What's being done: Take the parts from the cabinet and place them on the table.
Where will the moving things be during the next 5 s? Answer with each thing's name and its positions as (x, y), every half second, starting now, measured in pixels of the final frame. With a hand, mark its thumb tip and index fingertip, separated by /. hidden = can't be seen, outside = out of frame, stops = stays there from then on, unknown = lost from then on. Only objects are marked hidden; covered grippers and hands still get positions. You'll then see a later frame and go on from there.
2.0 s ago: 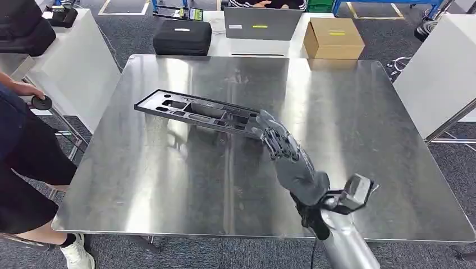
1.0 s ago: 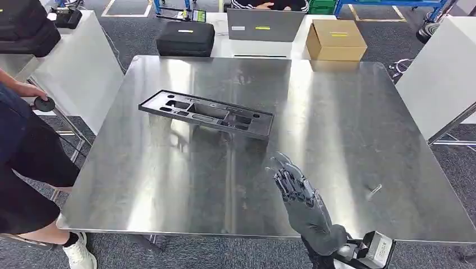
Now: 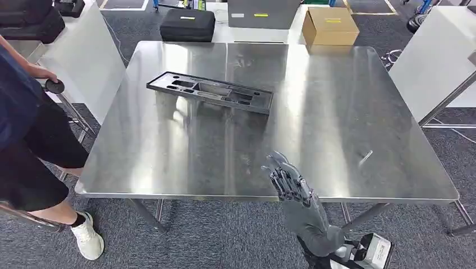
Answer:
right robot hand: (263, 168)/(274, 152) (260, 169)/(270, 152) (257, 168)/(264, 151) (253, 189)/(251, 174) outside outside outside outside outside outside outside
human hand on the left: outside outside outside (42, 110)/(50, 120) (39, 116)/(39, 126) (46, 110)/(41, 119) (58, 93)/(55, 102) (67, 80)/(64, 89) (87, 56)/(84, 66) (117, 42)/(114, 51) (160, 32)/(156, 40)
human hand on the right: (57, 80)/(51, 82) (65, 72)/(60, 76) (79, 59)/(75, 63) (90, 47)/(86, 50) (96, 39)/(93, 41) (105, 31)/(102, 34) (114, 23)/(111, 26) (116, 19)/(113, 22) (130, 7)/(127, 10) outside outside

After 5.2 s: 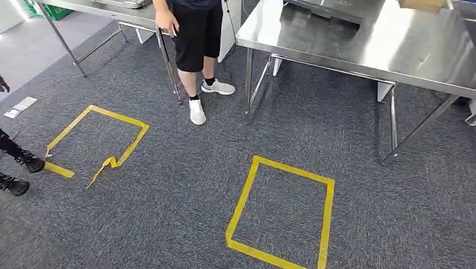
human hand on the left: (178, 29)/(173, 36) (213, 26)/(208, 34) (248, 24)/(243, 31) (293, 26)/(285, 33) (345, 36)/(335, 42) (397, 53)/(385, 59) (437, 69)/(422, 73) outside outside outside outside
human hand on the right: outside outside outside outside (423, 15)/(419, 18) (448, 19)/(444, 22) outside outside outside outside outside

